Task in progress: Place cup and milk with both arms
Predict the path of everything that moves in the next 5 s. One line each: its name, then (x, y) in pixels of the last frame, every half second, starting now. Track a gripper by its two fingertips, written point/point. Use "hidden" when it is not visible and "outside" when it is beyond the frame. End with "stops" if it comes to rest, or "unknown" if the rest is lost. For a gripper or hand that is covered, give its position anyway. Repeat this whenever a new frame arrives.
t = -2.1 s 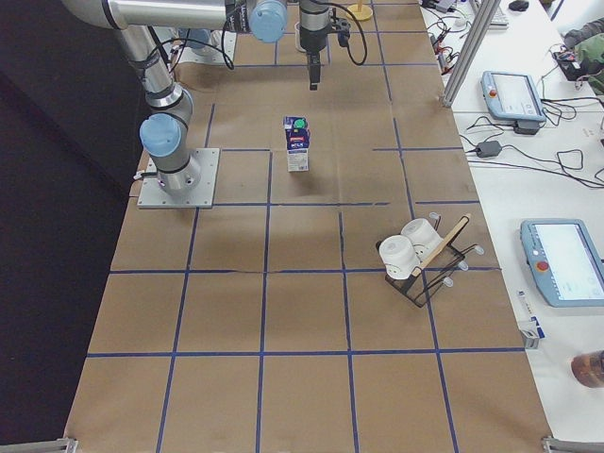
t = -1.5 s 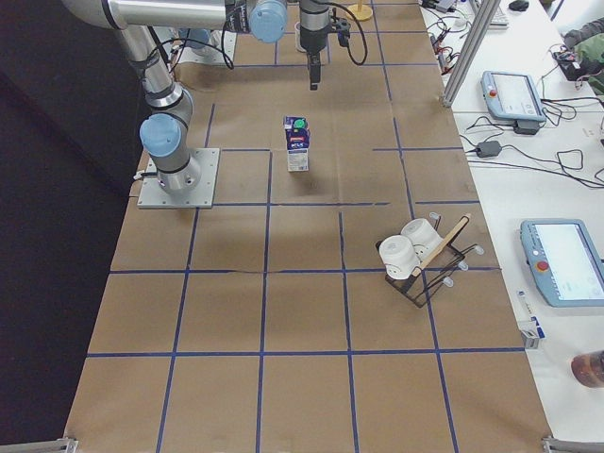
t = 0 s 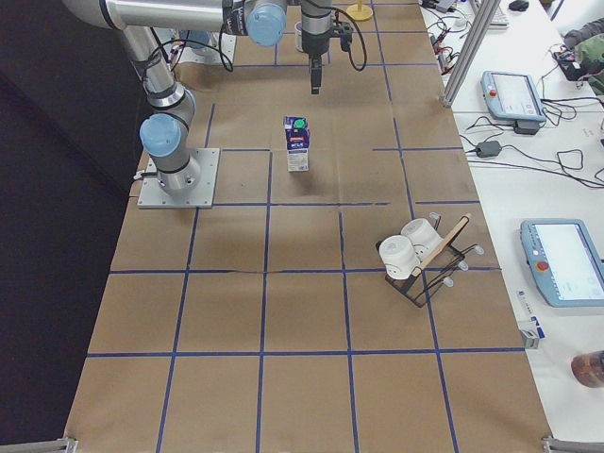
white mug: (305, 37) (305, 37) (305, 37) (305, 37) (305, 37) (306, 36) (317, 37) (338, 46) (352, 63) (357, 77) (361, 82)
right gripper: (305, 26)/(305, 18) (305, 29)/(305, 21) (305, 31)/(305, 25) (305, 31)/(305, 26) (305, 31)/(305, 27) (306, 31)/(306, 27) (317, 31)/(317, 27) (338, 39)/(338, 36) (352, 56)/(352, 52) (357, 69)/(357, 66) (360, 75)/(360, 71)

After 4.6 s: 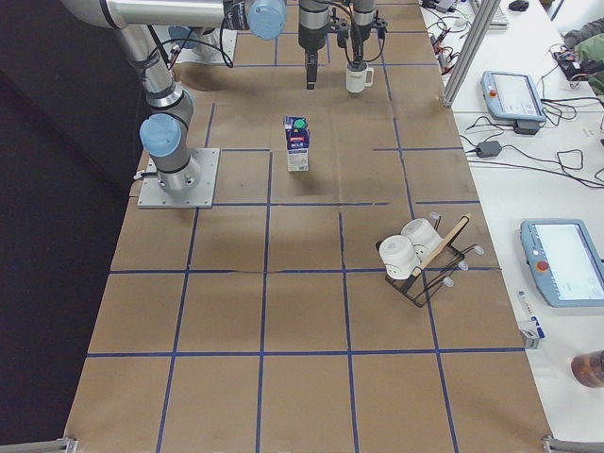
blue and white milk carton: (297, 144) (297, 144) (297, 144) (297, 144) (297, 144) (297, 144) (297, 144) (297, 144) (297, 144) (305, 137) (312, 129)
left gripper: (311, 89)/(311, 77) (311, 89)/(311, 77) (310, 91)/(310, 80) (310, 98)/(310, 87) (308, 119)/(308, 107) (306, 126)/(306, 113) (305, 130)/(305, 118) (303, 134)/(303, 122) (302, 138)/(302, 126) (310, 129)/(309, 119) (317, 120)/(316, 111)
right gripper: (358, 71)/(358, 67) (361, 76)/(360, 71) (361, 74)/(360, 68) (355, 58)/(354, 51) outside outside outside outside outside outside outside

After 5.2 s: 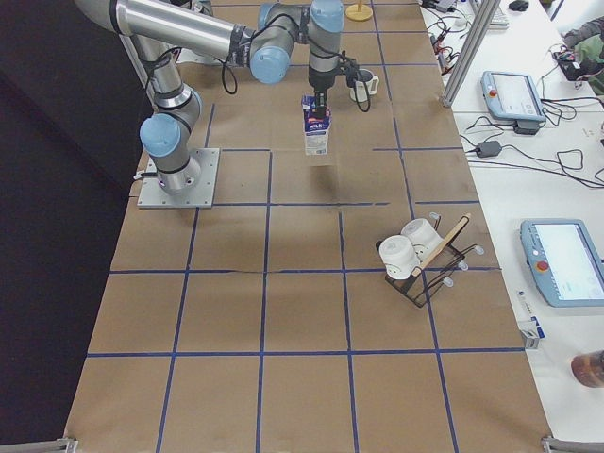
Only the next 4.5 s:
blue and white milk carton: (316, 126) (338, 110) (360, 95) (376, 84) (374, 86) (371, 88) (371, 91) stops
left gripper: (321, 116)/(320, 108) (345, 99)/(343, 91) (369, 83)/(366, 75) (386, 70)/(384, 63) (385, 73)/(382, 66) (383, 76)/(380, 68) (383, 72)/(378, 63) (381, 67)/(373, 56) (349, 75)/(345, 64) (317, 83)/(316, 72)

